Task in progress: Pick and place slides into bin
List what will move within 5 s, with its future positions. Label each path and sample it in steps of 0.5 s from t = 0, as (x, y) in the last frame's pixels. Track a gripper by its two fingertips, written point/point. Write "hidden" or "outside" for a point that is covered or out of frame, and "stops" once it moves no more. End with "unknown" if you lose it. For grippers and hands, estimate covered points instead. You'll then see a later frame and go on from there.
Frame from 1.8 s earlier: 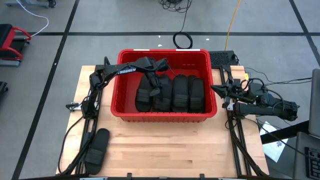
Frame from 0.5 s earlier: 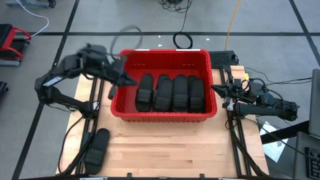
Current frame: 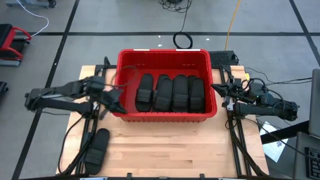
black slide sandal: (97, 151) (97, 151) (97, 151) (97, 151) (97, 151) (97, 151) (97, 151) (99, 152) (103, 138) (107, 102) (104, 85)
robot's left gripper: (127, 113)/(127, 113) (101, 126)/(101, 126) (95, 131)/(95, 131) (97, 141)/(97, 141) (97, 152)/(95, 153) (101, 148)/(96, 155) (98, 154)/(94, 160) (94, 164)/(94, 164) (104, 154)/(104, 155) (119, 108)/(119, 108) (103, 98)/(103, 98)

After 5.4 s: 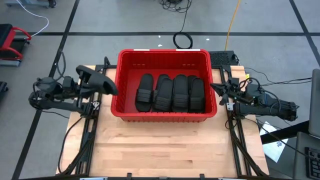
black slide sandal: (97, 80) (115, 65) (142, 49) (145, 65) (146, 77) (145, 83) (144, 88) (144, 91) stops
robot's left gripper: (100, 88)/(100, 88) (117, 71)/(117, 71) (142, 57)/(142, 57) (147, 73)/(147, 73) (145, 88)/(145, 88) (142, 94)/(142, 94) (142, 99)/(142, 99) (142, 101)/(142, 101) (143, 99)/(142, 101) (148, 92)/(145, 97) (145, 81)/(143, 84)

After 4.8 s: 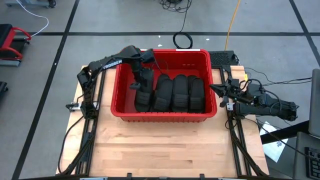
robot's left gripper: (146, 87)/(143, 92) (138, 69)/(138, 69) (140, 88)/(140, 88) (130, 86)/(130, 86) (113, 81)/(113, 81) (112, 84)/(112, 84) (116, 88)/(116, 88) (118, 87)/(118, 88) stops
robot's right gripper: (210, 86)/(210, 86) (217, 81)/(217, 81) (208, 87)/(208, 87) (212, 87)/(212, 87) (218, 86)/(218, 86) (220, 89)/(220, 89) (218, 90)/(218, 90) stops

